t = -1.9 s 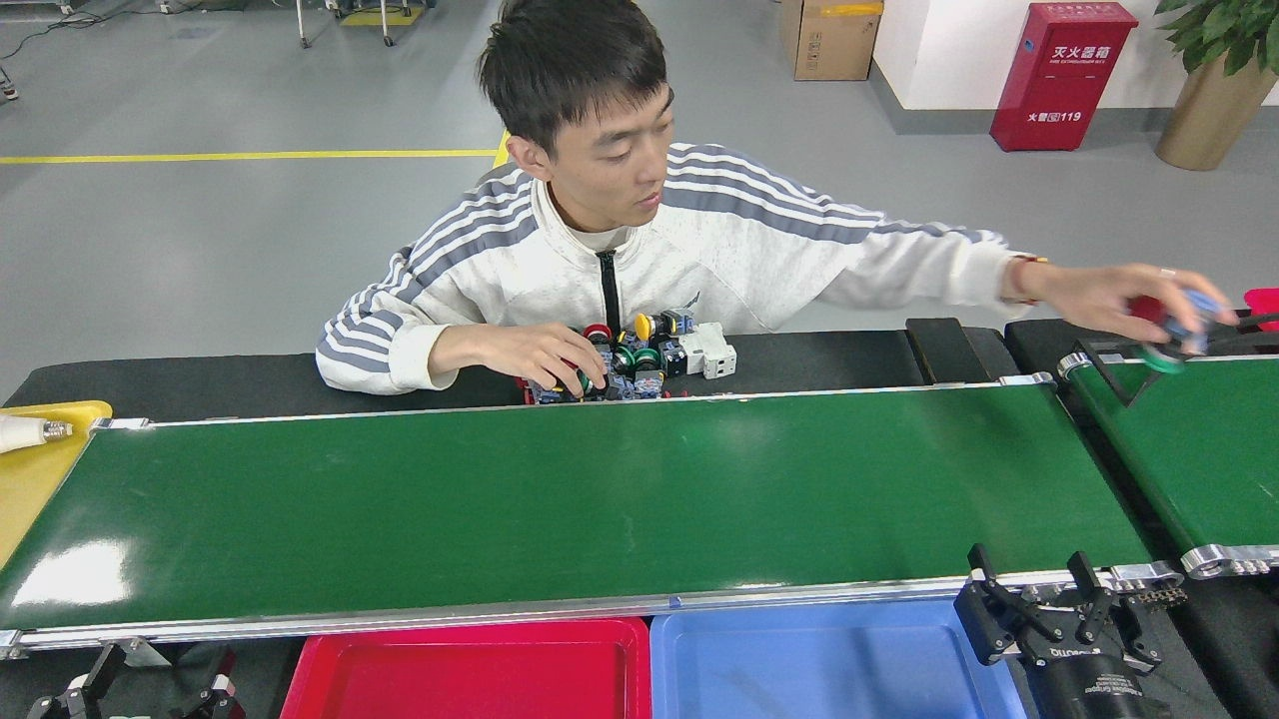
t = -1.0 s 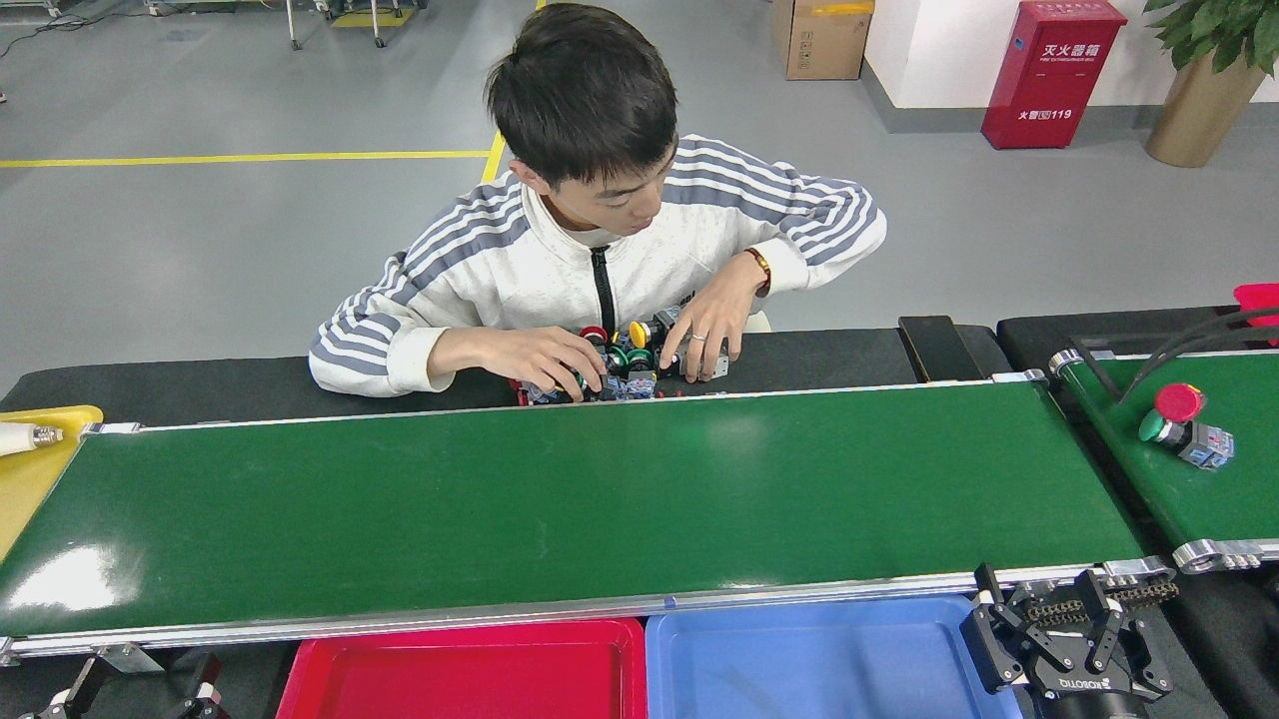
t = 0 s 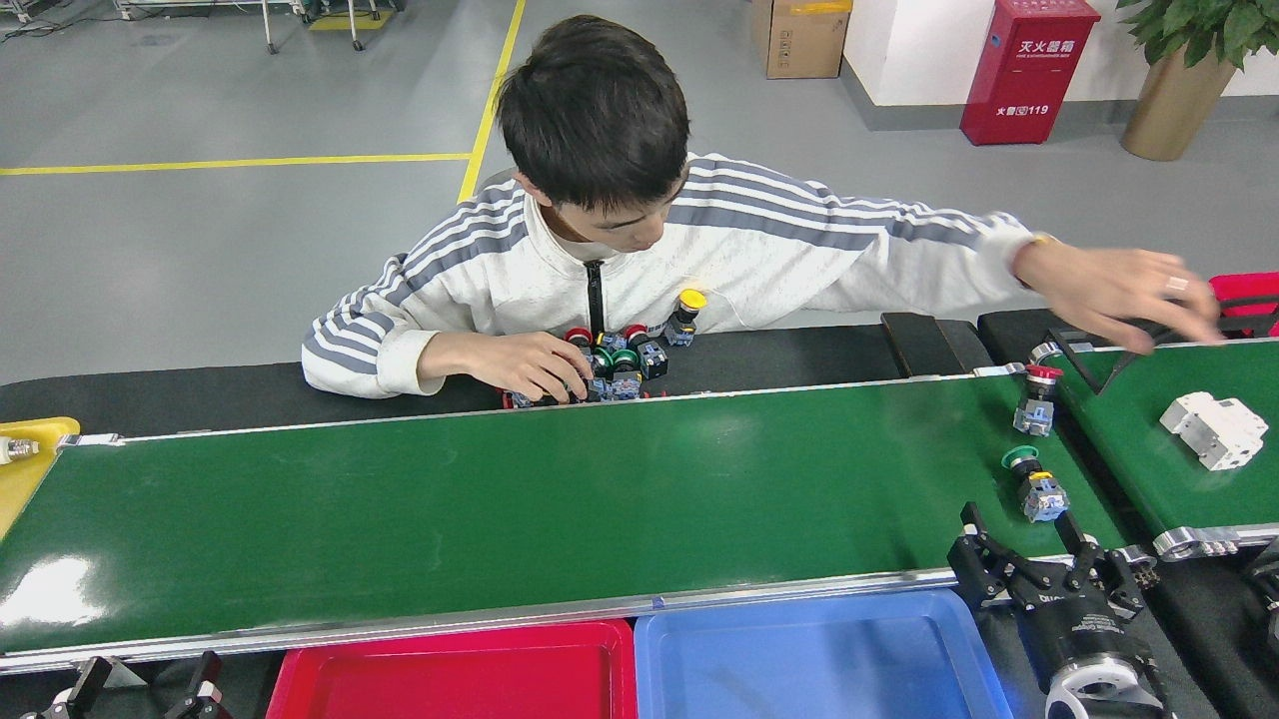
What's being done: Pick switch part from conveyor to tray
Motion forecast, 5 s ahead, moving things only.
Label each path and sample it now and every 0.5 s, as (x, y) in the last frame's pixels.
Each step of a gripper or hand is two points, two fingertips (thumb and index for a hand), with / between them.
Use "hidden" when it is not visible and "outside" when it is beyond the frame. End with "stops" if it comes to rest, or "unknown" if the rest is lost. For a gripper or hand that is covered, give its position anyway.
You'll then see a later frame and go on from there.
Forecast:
green push-button switch: (1035, 485) (996, 489) (931, 480) (705, 569) (457, 702) (396, 713) (396, 713) (386, 714) (358, 715) (334, 716) (330, 717)
red push-button switch: (1037, 401) (996, 396) (958, 400) (925, 404) (887, 407) (841, 407) (799, 410) (751, 412) (694, 415) (639, 420) (593, 425)
white circuit breaker: (1215, 429) (1159, 434) (1090, 451) (1032, 472) (991, 477) (940, 475) (895, 478) (847, 487) (795, 564) (800, 676) (835, 715)
yellow push-button switch: (683, 318) (681, 316) (808, 320) (1078, 360) (1148, 461) (1035, 481) (997, 486) (946, 486) (887, 484) (829, 485) (780, 489)
red push-button switch: (647, 350) (650, 350) (800, 337) (1100, 373) (1222, 438) (1159, 436) (1055, 450) (984, 458) (925, 456) (867, 456) (820, 459)
green push-button switch: (626, 373) (628, 374) (630, 376) (635, 373) (638, 375) (630, 379) (682, 362) (769, 357) (952, 377) (1088, 421) (1012, 438)
red push-button switch: (614, 346) (616, 346) (618, 346) (623, 347) (628, 349) (625, 354) (724, 370) (812, 362) (984, 374) (1123, 400) (1050, 413)
red push-button switch: (580, 350) (582, 350) (585, 352) (589, 351) (591, 350) (582, 352) (582, 352) (574, 352) (555, 354) (538, 357) (542, 365)
green push-button switch: (602, 373) (604, 373) (605, 373) (609, 373) (611, 372) (601, 372) (600, 373) (592, 374) (574, 376) (558, 378) (550, 383)
green push-button switch: hidden hidden hidden hidden hidden hidden (610, 347) (602, 347) (583, 348) (566, 350) (550, 361)
green push-button switch: (560, 383) (562, 383) (564, 383) (567, 383) (568, 382) (560, 383) (560, 383) (553, 385) (536, 389) (519, 391) (511, 391)
red push-button switch: (530, 397) (532, 397) (536, 397) (540, 397) (540, 395) (530, 395) (530, 397) (523, 399) (505, 404) (487, 408) (482, 409)
hand on the left: (554, 359)/(589, 391) (556, 360)/(590, 391) (558, 362)/(594, 392) (563, 361)/(601, 385) (564, 358)/(603, 375) (552, 356)/(588, 380) (552, 359)/(586, 385) (544, 360)/(580, 385) (526, 363)/(562, 385) (505, 365)/(540, 383) (492, 364)/(525, 382)
hand on the right: (1149, 350)/(1219, 340) (664, 321)/(669, 339) (785, 326)/(795, 349) (1058, 356)/(1122, 349) (998, 397)/(1082, 379) (630, 369)/(666, 391) (676, 346)/(696, 372) (751, 353)/(790, 362) (931, 373)/(972, 370) (861, 380)/(890, 378) (559, 338)/(568, 364)
robot's left gripper: (113, 666)/(216, 662) (118, 660)/(219, 655) (111, 652)/(213, 646) (94, 650)/(197, 644) (97, 650)/(200, 645) (87, 664)/(192, 658) (91, 664)/(194, 659) (95, 660)/(198, 654) (75, 683)/(181, 673) (121, 634)/(224, 632) (460, 481)/(537, 513)
robot's right gripper: (1060, 520)/(973, 513) (1059, 505)/(978, 498) (977, 494)/(975, 494) (672, 506)/(664, 515) (594, 557)/(550, 627) (928, 581)/(845, 573) (958, 507)/(874, 504) (852, 475)/(850, 476) (839, 539)/(784, 561) (853, 557)/(785, 591) (846, 514)/(768, 522)

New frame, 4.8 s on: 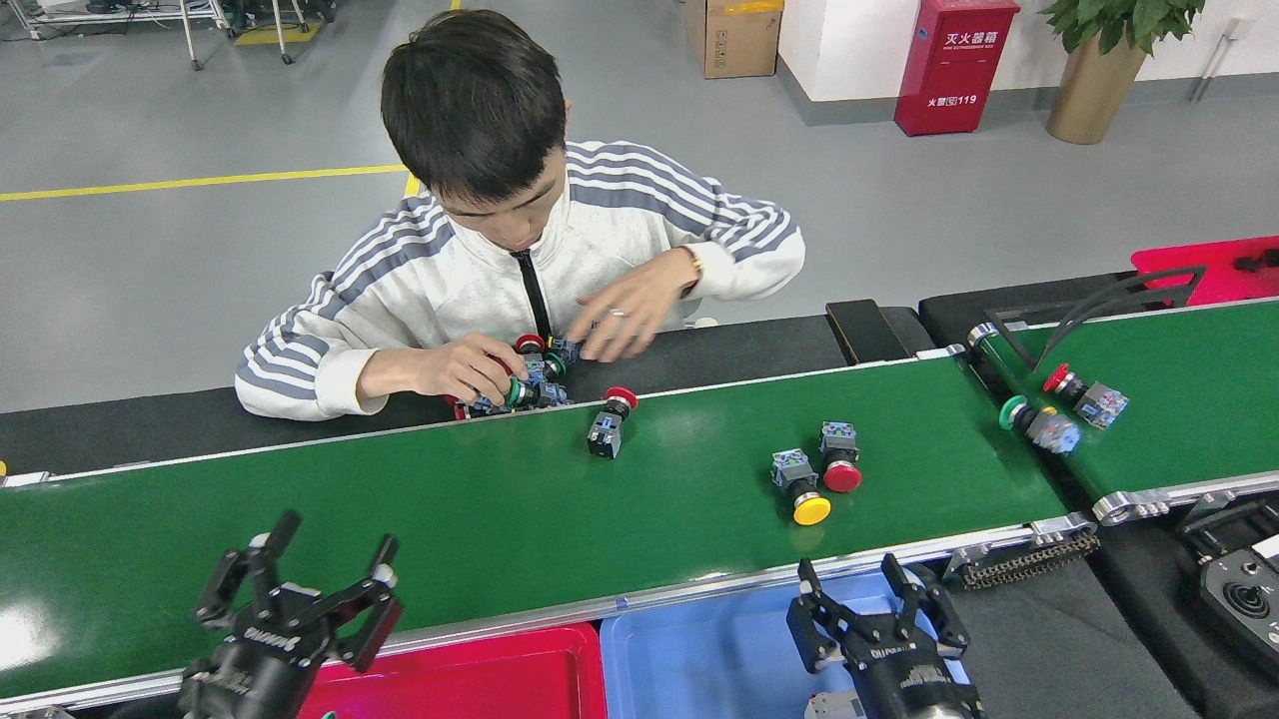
green push-button switch: (330, 717) hidden hidden (406, 717) hidden (388, 705) (401, 711) (404, 717) hidden hidden (409, 715)
red push-button switch: (611, 423) (570, 428) (532, 432) (498, 433) (482, 559) (465, 646) (450, 670) stops
white circuit breaker: (835, 715) hidden hidden hidden hidden (875, 715) (870, 715) hidden (863, 715) hidden hidden
yellow push-button switch: (799, 487) (756, 491) (721, 490) (700, 474) (702, 465) (589, 544) hidden hidden hidden hidden hidden
red push-button switch: (839, 457) (796, 462) (761, 464) (741, 461) (740, 464) (629, 530) (556, 635) (538, 669) stops
green push-button switch: (1039, 423) (978, 456) (941, 462) (917, 472) (917, 493) (881, 499) (828, 501) (773, 503) (730, 509) (691, 507) (646, 523)
red push-button switch: (1085, 395) (1006, 434) (972, 442) (947, 454) (951, 476) (917, 482) (864, 483) (809, 483) (770, 489) (740, 478) (719, 459)
red push-button switch: (532, 359) (566, 368) (873, 309) (1095, 382) (1130, 460) (1027, 500) (952, 507) (895, 507) (856, 513) (822, 511) (800, 494)
green push-button switch: (552, 379) (559, 384) (848, 318) (1073, 396) (1149, 446) (1091, 482) (1028, 493) (971, 491) (932, 498) (889, 503) (854, 502)
green push-button switch: (560, 352) (550, 368) (866, 296) (1109, 325) (1203, 408) (1163, 430) (1081, 452) (1014, 458) (977, 464) (935, 467) (899, 472)
green push-button switch: hidden hidden (572, 379) (590, 375) (635, 372) (638, 372) (629, 373) (615, 368) (842, 302) (1166, 429) (1147, 458)
red push-button switch: hidden hidden hidden (576, 397) (608, 395) (611, 395) (602, 397) (596, 396) (874, 328) (1191, 398) (1172, 410)
green push-button switch: (512, 391) (509, 388) (509, 365) (517, 370) (556, 372) (562, 372) (558, 364) (547, 363) (551, 364) (548, 358) (559, 352)
red push-button switch: (482, 409) (482, 409) (487, 408) (501, 403) (545, 397) (550, 397) (540, 397) stops
hand on the left: (494, 364)/(526, 379) (490, 365)/(524, 386) (498, 365)/(532, 386) (518, 365)/(553, 381) (562, 358)/(597, 375) (563, 355)/(596, 371) (536, 348)/(568, 349) (519, 349)/(552, 343) (530, 350)/(566, 356) (484, 346)/(511, 339) (487, 343)/(519, 338)
hand on the right: (572, 337)/(586, 357) (555, 336)/(561, 368) (851, 282)/(894, 302) (1090, 337)/(1139, 348) (1177, 391)/(1255, 413) (881, 350)/(910, 372) (649, 368)/(671, 382) (595, 389)/(628, 395) (821, 319)/(860, 325) (1124, 377)/(1175, 389) (578, 314)/(583, 340)
robot's left gripper: (320, 511)/(408, 538) (500, 456)/(573, 480) (487, 439)/(556, 456) (484, 439)/(485, 439) (505, 538)/(536, 565) (356, 598)/(433, 639) (123, 679)/(230, 665) (197, 665)/(294, 672) (196, 659)/(293, 665) (196, 655)/(294, 660) (205, 649)/(301, 655)
robot's right gripper: (888, 551)/(809, 556) (808, 513)/(731, 520) (787, 488)/(710, 495) (766, 459)/(692, 470) (752, 468)/(721, 472) (626, 508)/(621, 509) (547, 606)/(488, 695) (897, 579)/(807, 576) (764, 518)/(683, 535) (762, 497)/(683, 513) (695, 482)/(694, 483)

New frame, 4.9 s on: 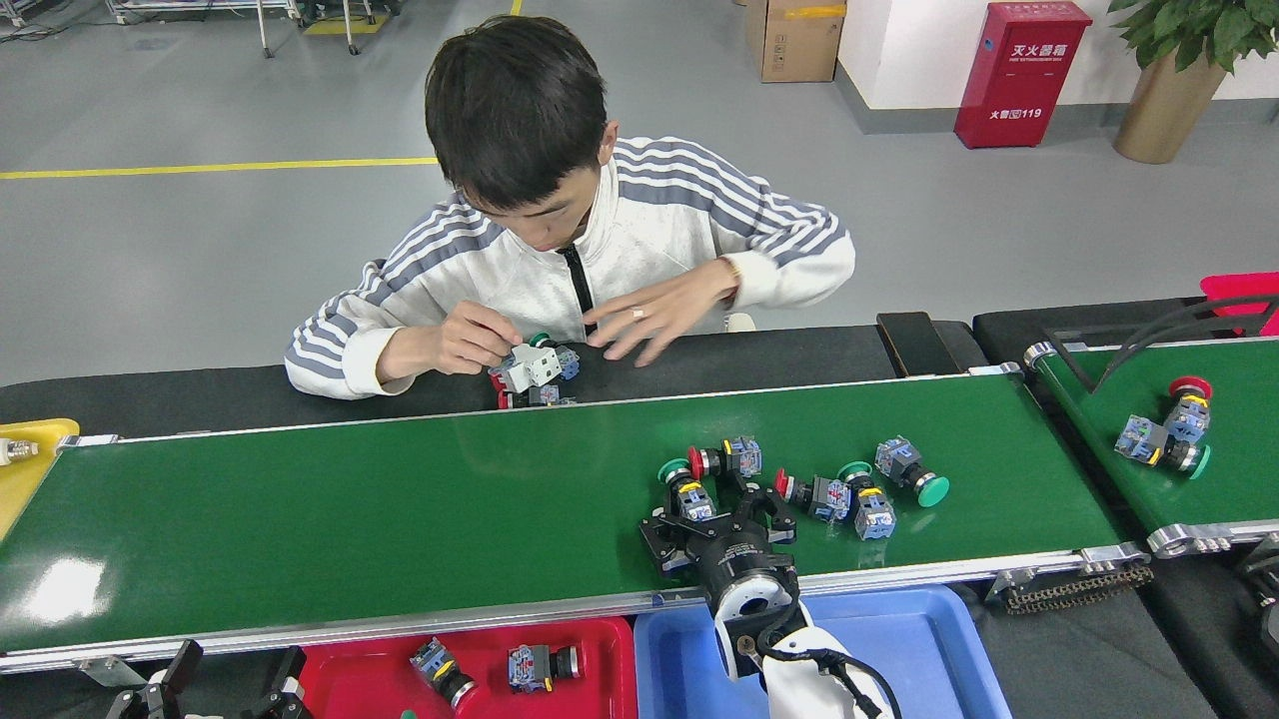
red push-button switch: (446, 673) (443, 675) (428, 681) (422, 684) (429, 680) (433, 677) (418, 685) (406, 691) (407, 690) stops
green push-button switch: (687, 497) (537, 589) hidden hidden hidden hidden hidden hidden hidden hidden hidden
red push-button switch: (725, 459) (702, 459) (661, 463) (620, 467) (588, 468) (552, 472) (487, 481) (428, 489) (388, 494) (344, 498) (310, 499)
red push-button switch: (813, 493) (767, 498) (715, 503) (671, 508) (646, 503) (614, 502) (529, 515) (456, 526) (422, 529) (399, 538) (390, 596)
green push-button switch: (867, 501) (820, 504) (771, 508) (727, 512) (700, 510) (678, 517) (589, 622) (522, 701) stops
green push-button switch: (911, 471) (867, 474) (819, 478) (778, 482) (748, 483) (714, 485) (650, 490) (592, 494) (551, 499) (506, 504) (471, 508)
green push-button switch: (1163, 447) (1103, 487) (1047, 501) (1006, 505) (975, 512) (940, 519) (874, 517) (815, 516) (772, 522) (713, 548) (610, 618)
red push-button switch: (1189, 409) (1128, 412) (1038, 428) (955, 456) (912, 471) (878, 477) (815, 477) (758, 478) (720, 482) (677, 488) (644, 494)
green push-button switch: (554, 357) (574, 337) (936, 387) (1133, 442) (1070, 479) (1014, 505) (947, 501) (888, 498) (849, 503) (807, 509) (774, 517)
white circuit breaker: (530, 367) (562, 340) (955, 380) (1179, 421) (1135, 434) (1060, 469) (994, 462) (936, 458) (900, 464) (859, 471) (827, 478)
red push-button switch: (534, 397) (532, 399) (525, 401) (524, 401) (536, 398) (558, 389) (914, 383) (1166, 391) (1096, 444) (1016, 478) (978, 496)
yellow push-button switch: hidden hidden hidden hidden hidden (576, 397) (925, 374) (1176, 369) (1128, 406) (1066, 427) (1008, 468)
red push-button switch: (498, 359) (489, 351) (507, 350) (522, 354) (530, 349) (538, 346) (535, 356) (540, 365) (620, 361) (828, 363) (976, 410)
hand on the left: (490, 346)/(522, 342) (479, 335)/(513, 328) (516, 336)/(547, 334) (540, 333)/(572, 339) (545, 322)/(575, 327) (547, 318)/(577, 322) (543, 336)/(572, 346) (546, 351)/(573, 366) (564, 352)/(588, 370) (557, 349)/(586, 360) (564, 343)/(592, 354)
hand on the right: (586, 318)/(592, 342) (559, 304)/(559, 337) (917, 383)/(971, 389) (857, 386)/(907, 386) (597, 377)/(620, 382) (546, 389)/(564, 391) (888, 384)/(934, 381) (1018, 373)/(1073, 374) (681, 354)/(707, 375) (744, 335)/(773, 348) (735, 303)/(761, 320)
robot's left gripper: (205, 649)/(301, 655) (198, 653)/(295, 658) (191, 655)/(288, 659) (281, 600)/(369, 618) (336, 565)/(422, 588) (218, 630)/(314, 637) (287, 609)/(377, 626) (375, 552)/(460, 573) (382, 536)/(463, 550) (380, 528)/(431, 532) (377, 621)/(440, 650)
robot's right gripper: (705, 480)/(699, 482) (604, 517)/(597, 521) (568, 565)/(489, 625) (831, 553)/(743, 558) (708, 505)/(669, 512) (672, 525)/(671, 525) (590, 614)/(508, 677) (834, 567)/(747, 578) (811, 537)/(727, 546) (728, 522)/(720, 523) (624, 612)/(543, 665)

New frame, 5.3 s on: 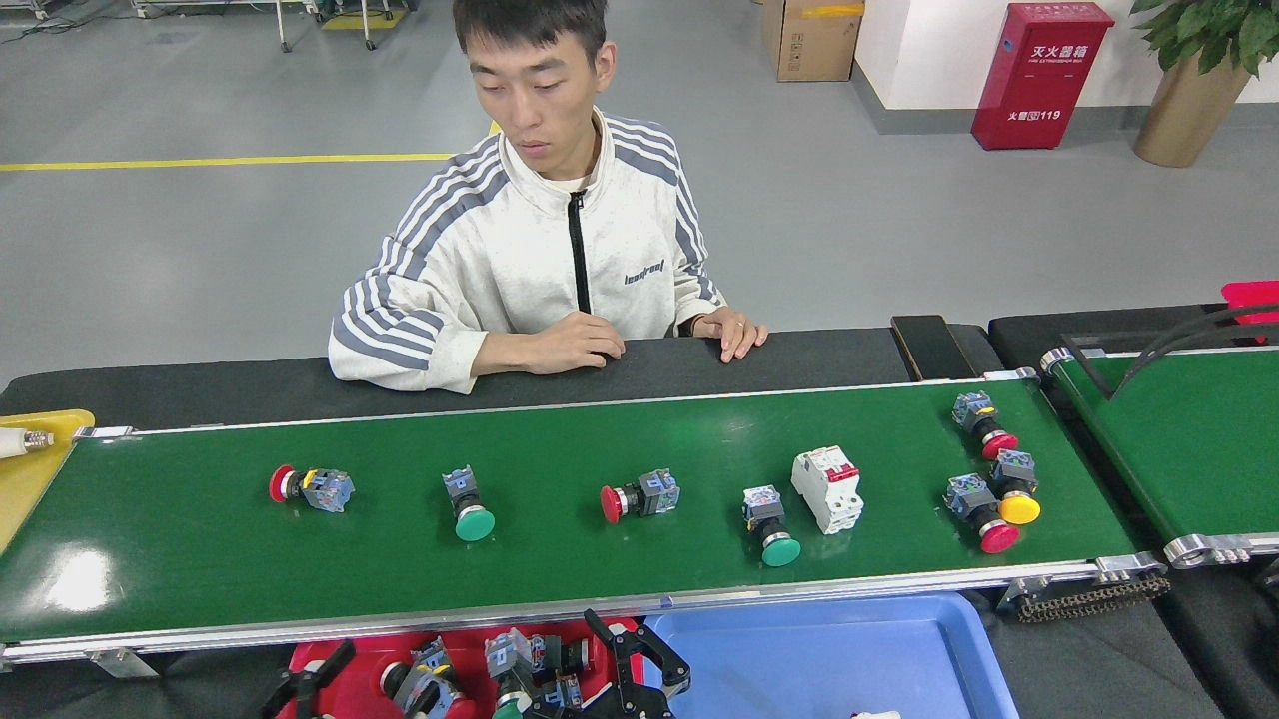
red push-button switch: (440, 671) (432, 683) (430, 683) (435, 681) (430, 683) (429, 684) (435, 682) (442, 681) (452, 676) (466, 667) (453, 670)
red push-button switch: (558, 657) (546, 659) (544, 659) (550, 656) (548, 657) (547, 659) (554, 658) (562, 655) (571, 650) stops
red push-button switch: (312, 487) (249, 501) (202, 506) (164, 505) (113, 513) (64, 519) (31, 521) (0, 524) (8, 507) (34, 481) (24, 493)
red push-button switch: (416, 689) (382, 708) (381, 709) (385, 706) (381, 707) (378, 708) (384, 705) (392, 703) (400, 697) stops
green push-button switch: (468, 503) (405, 514) (357, 518) (317, 517) (283, 524) (283, 623) hidden hidden (366, 717) (370, 714) hidden
green push-button switch: (512, 675) (484, 675) (482, 675) (487, 672) (482, 673) (481, 675) (487, 675) (494, 675) (502, 668) stops
red push-button switch: (639, 495) (581, 502) (534, 507) (494, 508) (445, 514) (397, 520) (359, 521) (321, 521) (291, 515) (277, 503) (253, 513)
green push-button switch: (769, 525) (711, 529) (664, 533) (627, 532) (542, 582) hidden hidden hidden hidden hidden hidden
white circuit breaker: (827, 489) (769, 490) (724, 493) (686, 495) (640, 499) (594, 505) (557, 509) (519, 511) (487, 510) (459, 505) (400, 512)
red push-button switch: (981, 513) (922, 510) (876, 513) (836, 517) (789, 520) (744, 526) (706, 532) (669, 537) (648, 528) (649, 501) hidden
yellow push-button switch: (1015, 485) (956, 483) (912, 485) (873, 489) (827, 492) (784, 497) (749, 502) (713, 507) (688, 505) (682, 490) (595, 565)
red push-button switch: (983, 425) (928, 422) (886, 425) (852, 428) (808, 431) (767, 434) (736, 438) (705, 443) (676, 443) (655, 434) (602, 437)
hand on the left: (594, 332)/(624, 352) (579, 336)/(610, 355) (576, 336)/(605, 357) (532, 336)/(554, 346) (506, 339)/(527, 349) (496, 339)/(516, 350) (505, 336)/(525, 348) (514, 334)/(534, 346) (526, 332)/(545, 344) (551, 327)/(572, 337) (545, 313)/(570, 328)
hand on the right: (697, 332)/(725, 359) (617, 332)/(632, 339) (584, 335)/(597, 343) (566, 336)/(580, 346) (550, 336)/(563, 348) (546, 335)/(557, 348) (555, 333)/(565, 347) (564, 331)/(574, 345) (577, 330)/(589, 344) (576, 328)/(596, 340) (545, 316)/(555, 335)
robot's left gripper: (353, 653)/(431, 691) (162, 669)/(262, 669) (283, 518)/(375, 532) (291, 518)/(375, 516) (278, 523)/(298, 520) (291, 582)/(340, 591) (242, 697)/(330, 715) (164, 670)/(263, 662) (182, 566)/(274, 571) (241, 506)/(318, 513) (211, 519)/(291, 516)
robot's right gripper: (598, 620)/(516, 683) (817, 614)/(724, 625) (716, 516)/(630, 533) (662, 528)/(618, 539) (576, 545)/(575, 546) (543, 623)/(465, 700) (833, 604)/(744, 612) (725, 538)/(640, 559) (709, 512)/(629, 535) (676, 478)/(663, 482) (549, 542)/(473, 609)

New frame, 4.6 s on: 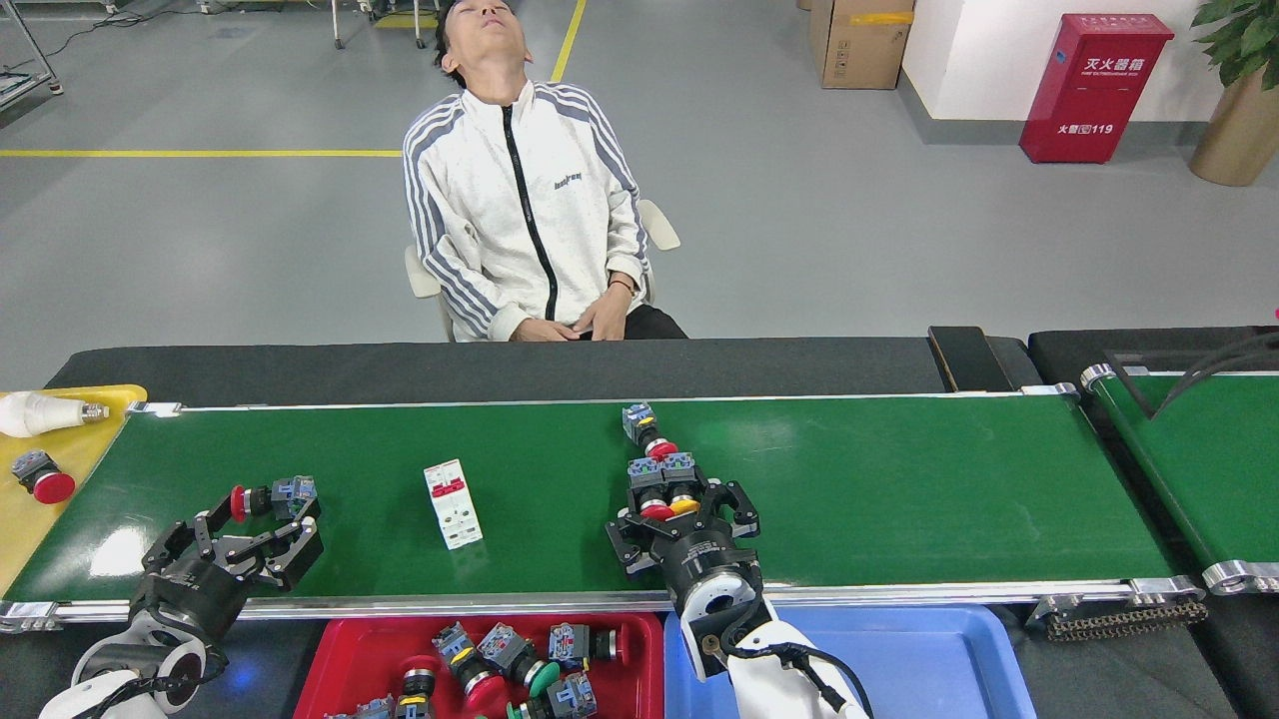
red push-button switch: (470, 665) (448, 672) (430, 678) (426, 681) (426, 683) (413, 689) (393, 697) (400, 694) (424, 684) stops
white circuit breaker: hidden hidden (868, 715) (861, 717) hidden hidden (834, 711) (841, 712) (861, 715) stops
red push-button switch: (588, 643) (572, 650) (559, 656) (555, 657) (552, 659) (539, 664) (520, 670) (527, 667) (549, 660) stops
red push-button switch: (42, 475) (18, 499) (0, 520) (0, 529) hidden hidden hidden hidden hidden hidden (0, 529)
red push-button switch: (416, 687) (400, 694) (387, 700) (384, 706) (388, 709) (375, 712) (366, 715) hidden (386, 710) stops
green push-button switch: (558, 701) (546, 706) (537, 710) (533, 713) (532, 713) (522, 715) (508, 717) (514, 716) (531, 714) stops
green push-button switch: (520, 659) (506, 665) (495, 670) (491, 674) (488, 677) (476, 682) (459, 689) (466, 686) (485, 678) stops
red push-button switch: (274, 499) (247, 517) (241, 563) (302, 681) (334, 713) (316, 715) (304, 717) hidden (332, 714) stops
white circuit breaker: (452, 503) (384, 515) (320, 526) (267, 535) (208, 544) (139, 563) (55, 587) (88, 565) (362, 557) (687, 655) (792, 702)
yellow push-button switch: (681, 485) (567, 590) (479, 672) (475, 676) (472, 679) (460, 685) (441, 693) (447, 690) (469, 680) stops
red push-button switch: (649, 431) (587, 438) (529, 445) (482, 451) (433, 456) (374, 467) (305, 483) (269, 484) (256, 474) (211, 479) (173, 479)
hand on the left: (558, 326)/(580, 336) (541, 309)/(567, 325) (526, 296)/(557, 318) (520, 298)/(552, 322) (516, 298)/(548, 322) (499, 301)/(531, 324) (473, 305)/(505, 327) (480, 303)/(513, 326) (511, 298)/(543, 322) stops
hand on the right: (576, 328)/(598, 340) (535, 313)/(541, 334) (502, 302)/(496, 330) (496, 304)/(490, 330) (492, 304)/(486, 332) (474, 307)/(471, 335) (446, 312)/(445, 340) (455, 310)/(452, 338) (487, 304)/(482, 332) stops
robot's left gripper: (236, 504)/(313, 509) (214, 518)/(279, 514) (211, 556)/(243, 559) (274, 655)/(359, 675) (210, 661)/(302, 666) (103, 647)/(207, 631) outside/(99, 610) (35, 576)/(42, 574) (401, 519)/(407, 521) (688, 613)/(762, 690) (538, 575)/(620, 607)
robot's right gripper: (664, 478)/(659, 479) (512, 576)/(438, 657) (734, 509)/(652, 535) (910, 549)/(823, 553) (908, 614)/(816, 629) (953, 600)/(868, 615) (950, 598)/(865, 613) (948, 589)/(864, 604) (1003, 574)/(914, 583) (1038, 577)/(947, 585) (1008, 576)/(921, 581)

